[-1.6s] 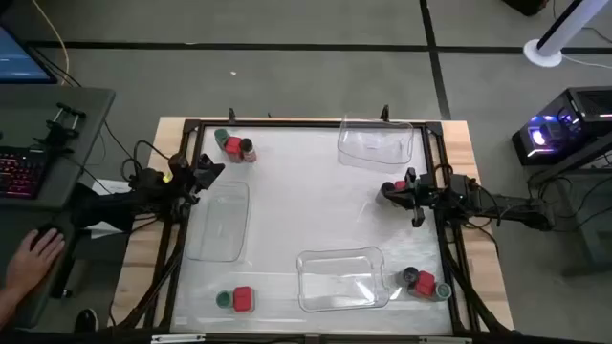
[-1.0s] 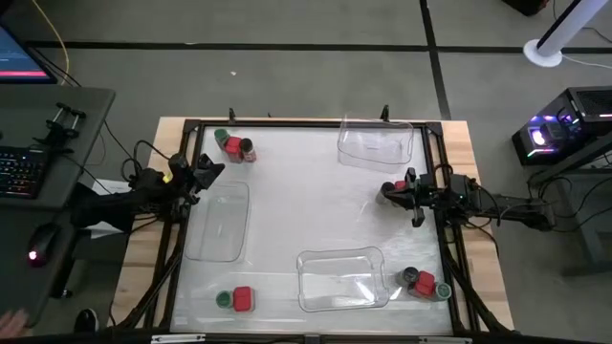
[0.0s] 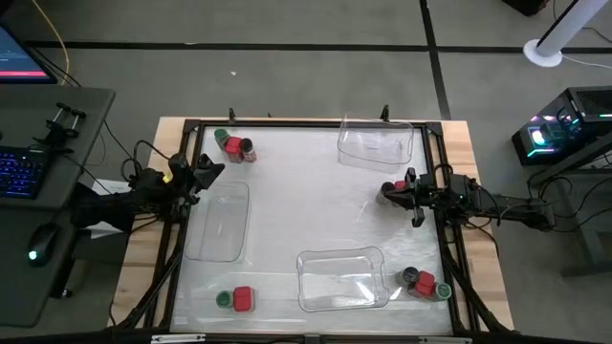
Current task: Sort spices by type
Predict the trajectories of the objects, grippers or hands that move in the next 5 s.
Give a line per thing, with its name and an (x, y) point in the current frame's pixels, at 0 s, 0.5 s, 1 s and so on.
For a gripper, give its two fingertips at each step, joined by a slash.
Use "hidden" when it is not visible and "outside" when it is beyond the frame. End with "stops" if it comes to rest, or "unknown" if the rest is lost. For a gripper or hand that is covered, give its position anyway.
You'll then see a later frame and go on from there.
black-capped jar of reddish spice: (248, 150) (248, 150) (248, 150) (248, 150) (248, 150) (248, 150) (248, 150) (248, 150) (249, 156) (249, 165) (221, 198)
robot's left gripper: (225, 166)/(225, 166) (225, 166)/(225, 166) (223, 141)/(223, 141) (243, 132)/(245, 133) (238, 135)/(247, 147) (243, 133)/(251, 148) (242, 140)/(249, 155) (243, 141)/(249, 153) (246, 138)/(250, 146) (232, 157)/(235, 165) (211, 188)/(217, 195)

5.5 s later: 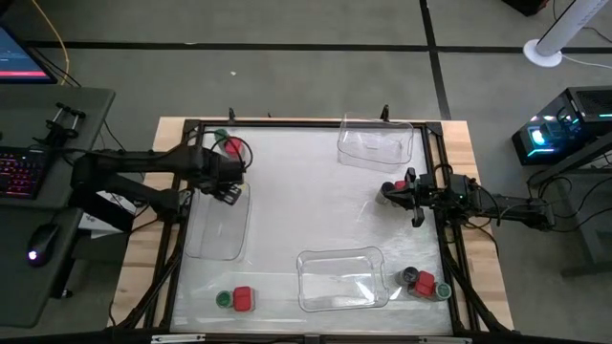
robot's left gripper: (211, 187)/(220, 192) (208, 188)/(220, 194) (204, 187)/(219, 193) (268, 166)/(276, 175) (288, 145)/(286, 154) (258, 119)/(255, 130) (255, 127)/(254, 138) (255, 130)/(254, 141) stops
robot's right gripper: (384, 195)/(384, 195) (384, 195)/(384, 195) (384, 195)/(384, 195) (384, 195)/(384, 195) (389, 171)/(389, 171) (415, 142)/(415, 142) (355, 141)/(355, 141) (373, 169)/(376, 166) (383, 189)/(401, 181) (377, 191)/(395, 185) (379, 191)/(392, 186)

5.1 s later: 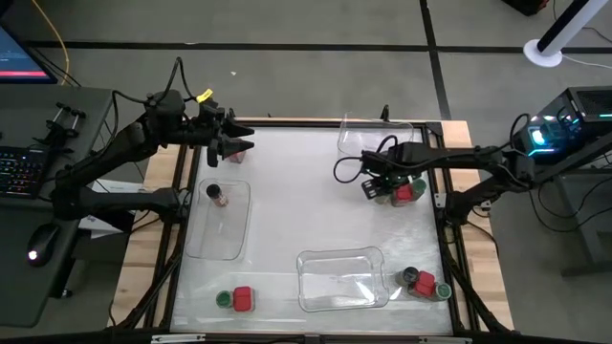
black-capped jar of greenish spice: (384, 193) (384, 185) hidden (396, 140) (397, 140) (398, 140) (398, 140) (398, 141) (395, 142) (390, 145) hidden
robot's right gripper: (380, 190)/(390, 185) (378, 156)/(389, 149) (396, 140)/(403, 131) (388, 141)/(393, 131) (389, 141)/(396, 128) (378, 135)/(387, 123) (351, 143)/(352, 142) (344, 149)/(344, 149) (341, 159)/(341, 159) (339, 165)/(339, 165) (354, 156)/(356, 153)

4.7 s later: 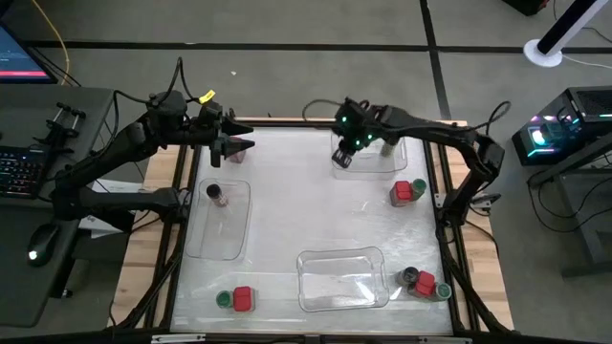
black-capped jar of greenish spice: (406, 277) (406, 277) (406, 277) hidden hidden hidden hidden hidden (389, 150) stops
robot's right gripper: (340, 149)/(340, 149) (375, 183)/(382, 176) (401, 256)/(409, 239) (406, 285)/(413, 265) (403, 286)/(410, 267) (406, 282)/(411, 269) (382, 204)/(389, 194) (384, 154)/(393, 146) (384, 151)/(393, 145) (384, 147)/(396, 139) (381, 141)/(392, 132)

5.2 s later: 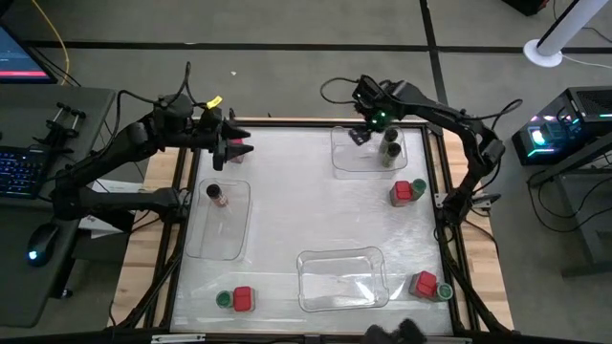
black-capped jar of reddish spice: (217, 195) (217, 195) (217, 195) (217, 195) (218, 193) (250, 181) (301, 162) (341, 145) (341, 143) (339, 147) (338, 151)
robot's left gripper: (250, 136)/(253, 148) (231, 163)/(238, 171) (200, 185)/(214, 191) (206, 189)/(220, 194) (211, 190)/(220, 193) (231, 162)/(237, 166) (295, 153)/(299, 160) (338, 136)/(342, 144) (337, 134)/(341, 145) (334, 137)/(338, 148) (330, 142)/(333, 154)
robot's right gripper: (359, 139)/(370, 131) (326, 154)/(334, 144) (327, 155)/(334, 145) (327, 155)/(334, 144) (326, 154)/(334, 144) (319, 147)/(325, 137) (345, 114)/(353, 105) (353, 112)/(364, 103) (352, 116)/(363, 107) (352, 117)/(363, 108) (363, 131)/(376, 124)

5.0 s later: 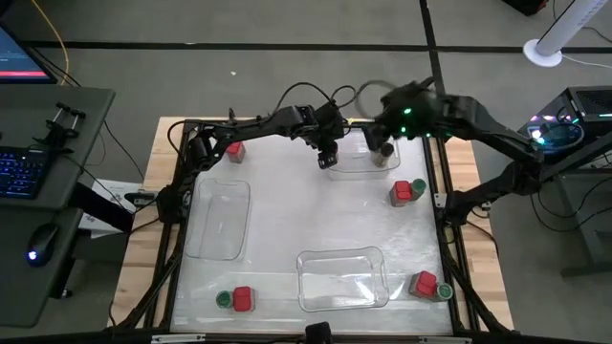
black-capped jar of reddish spice: (338, 151) (338, 154) (338, 154) (338, 154) (345, 157) (351, 159) (354, 159) (357, 159) (363, 157) (366, 156) (368, 155)
robot's left gripper: (330, 142)/(333, 154) (326, 140)/(330, 152) (296, 105)/(298, 110) (280, 112)/(280, 112) (274, 137)/(274, 137) (274, 137)/(274, 137) (268, 142)/(268, 142) (267, 144)/(267, 144) stops
robot's right gripper: (363, 131)/(376, 124) (352, 150)/(364, 145) (338, 141)/(341, 138) (332, 144)/(332, 144) (336, 148)/(336, 148) (351, 144)/(351, 144) (340, 166)/(340, 166) (351, 163)/(351, 163) (358, 150)/(358, 150) (366, 165)/(366, 165) (366, 159)/(366, 159)

